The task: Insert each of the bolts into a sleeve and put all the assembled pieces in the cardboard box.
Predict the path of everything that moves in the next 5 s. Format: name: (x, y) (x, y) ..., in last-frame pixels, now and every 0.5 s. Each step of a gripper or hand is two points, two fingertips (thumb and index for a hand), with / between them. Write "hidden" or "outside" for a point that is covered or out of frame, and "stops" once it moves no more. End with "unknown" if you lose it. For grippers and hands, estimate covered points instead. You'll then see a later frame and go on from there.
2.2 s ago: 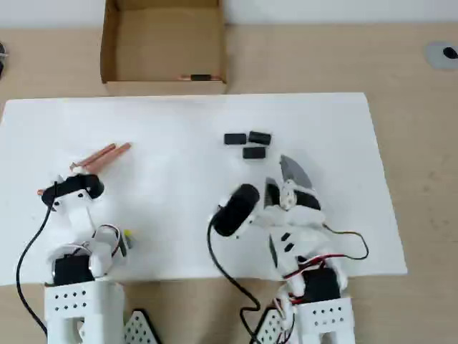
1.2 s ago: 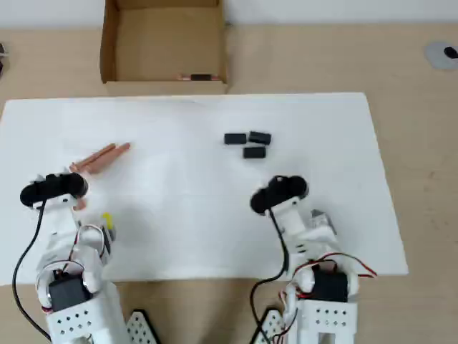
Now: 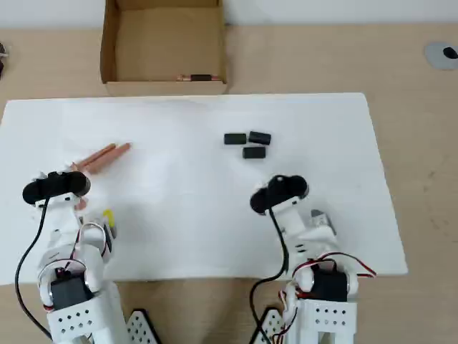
left gripper: (77, 214)/(107, 210) (61, 188)/(97, 176) (40, 168)/(82, 144) (34, 179)/(67, 143) (39, 195)/(57, 156) (43, 201)/(60, 159) (47, 205)/(62, 162) (50, 207)/(63, 164) stops
right gripper: (292, 215)/(313, 211) (304, 191)/(328, 185) (298, 151)/(324, 154) (274, 133)/(293, 156) (269, 142)/(276, 179) (257, 144)/(262, 179) (248, 143)/(253, 176) (247, 137)/(250, 170) (250, 132)/(250, 163) (254, 130)/(251, 158) (255, 129)/(252, 157)

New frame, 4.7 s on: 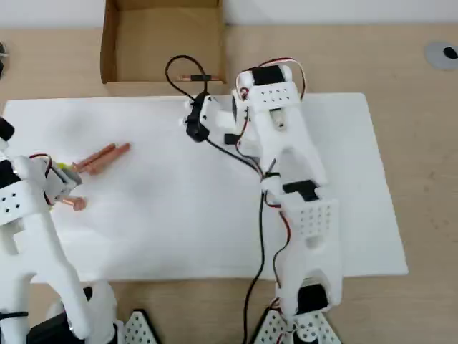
black sleeve: (235, 138) (235, 138) (235, 138) (235, 138) (235, 138) (235, 139) (235, 139) (235, 143) (231, 157) (229, 163) (229, 163)
black sleeve: hidden hidden (254, 153) (254, 153) hidden hidden hidden hidden (229, 224) (228, 227) (229, 223)
left gripper: (51, 208)/(64, 165) (51, 208)/(64, 165) (51, 208)/(64, 165) (51, 208)/(64, 165) (51, 208)/(64, 165) (51, 208)/(64, 165) (51, 208)/(64, 165) (51, 208)/(64, 165) (51, 208)/(64, 165) (53, 210)/(71, 168) (62, 215)/(87, 178)
right gripper: (255, 130)/(252, 158) (255, 129)/(252, 157) (255, 122)/(252, 151) (255, 122)/(252, 152) (256, 129)/(253, 157) (256, 129)/(253, 157) (256, 130)/(253, 158) (255, 132)/(253, 159) (256, 129)/(253, 157) (259, 116)/(256, 142) (260, 132)/(258, 161)

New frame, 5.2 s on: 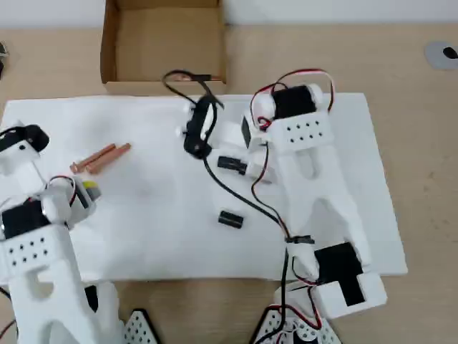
black sleeve: (250, 171) (249, 177) (248, 182) (246, 186) (245, 189) hidden hidden hidden hidden hidden hidden
right gripper: (259, 149)/(258, 179) (255, 151)/(254, 180) (252, 152)/(250, 182) (250, 149)/(249, 178) (253, 152)/(252, 183) (245, 168)/(245, 196) (242, 171)/(243, 198) (247, 173)/(246, 196) (248, 175)/(247, 195) (250, 174)/(248, 189) (251, 164)/(248, 177)

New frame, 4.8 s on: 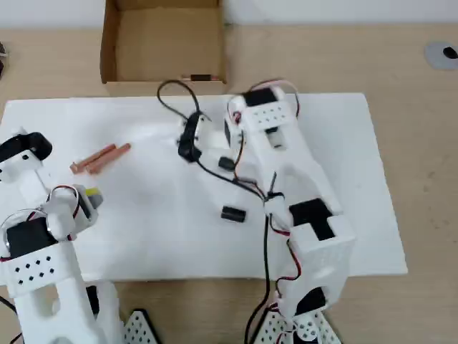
black sleeve: (229, 165) hidden hidden hidden (252, 50) (252, 33) (253, 22) (253, 22) (253, 29) (253, 45) (253, 62)
copper-colored bolt: hidden hidden hidden hidden (62, 199) (62, 199) (62, 199) (63, 201) (69, 209) stops
left gripper: (68, 222)/(97, 189) (68, 222)/(97, 189) (64, 219)/(94, 185) (60, 216)/(90, 181) (56, 214)/(87, 182) (52, 220)/(88, 205) (43, 221)/(83, 229) (49, 208)/(74, 208) (53, 216)/(78, 221) (57, 204)/(80, 204) (62, 192)/(81, 188)
right gripper: (250, 171)/(248, 183) (252, 154)/(249, 167) (254, 158)/(251, 171) (257, 162)/(253, 176) (258, 166)/(255, 179) stops

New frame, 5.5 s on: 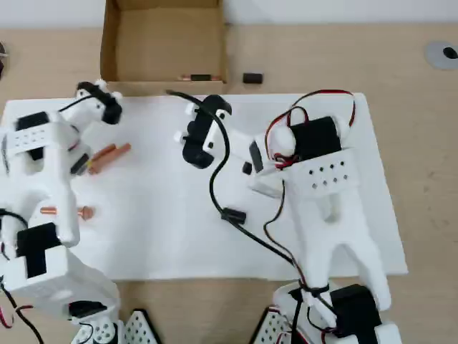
black sleeve: (253, 78) (253, 84) (253, 89) stops
left gripper: (66, 179)/(83, 172) (61, 192)/(75, 189) (56, 204)/(66, 205) (55, 210)/(65, 215) (56, 212)/(69, 219) (57, 213)/(73, 222) (58, 211)/(74, 221) (59, 209)/(76, 221) (63, 208)/(80, 222) (67, 207)/(81, 220) (70, 206)/(80, 218)

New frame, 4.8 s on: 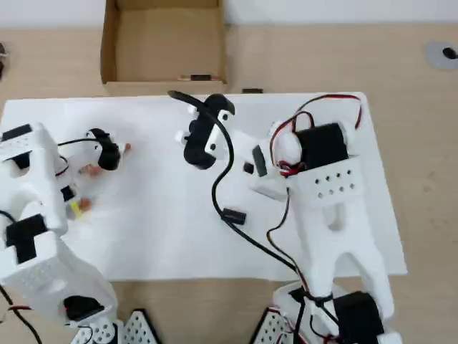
black sleeve: (253, 92) (253, 92) (253, 92) (253, 92) hidden hidden (251, 92) (246, 101) (255, 140) stops
black sleeve: (255, 171) (255, 171) (253, 172) (248, 160) (266, 86) (272, 50) (295, 97) (296, 146) (268, 168) (242, 180) (222, 183)
copper-colored bolt: (67, 211) (69, 214) (56, 198) (42, 174) (34, 159) (42, 161) (79, 170) (82, 170) (91, 171) (103, 160) (103, 133)
left gripper: (69, 205)/(79, 216) (73, 207)/(82, 219) (64, 191)/(70, 199) (52, 171)/(59, 173) (28, 149)/(35, 138) (30, 158)/(35, 146) (70, 168)/(74, 155) (73, 167)/(77, 155) (83, 168)/(88, 157) (95, 154)/(105, 144) (100, 124)/(114, 116)
right gripper: (260, 166)/(256, 179) (260, 166)/(256, 179) (257, 166)/(254, 180) (249, 156)/(249, 165) (259, 92)/(275, 81) (263, 57)/(282, 51) (286, 102)/(304, 97) (289, 152)/(305, 147) (261, 174)/(276, 167) (237, 186)/(250, 178) (218, 189)/(230, 181)
human hand: outside outside outside outside outside (147, 22)/(163, 18) (245, 91)/(257, 86) (249, 94)/(258, 89) (256, 98)/(270, 100) outside outside

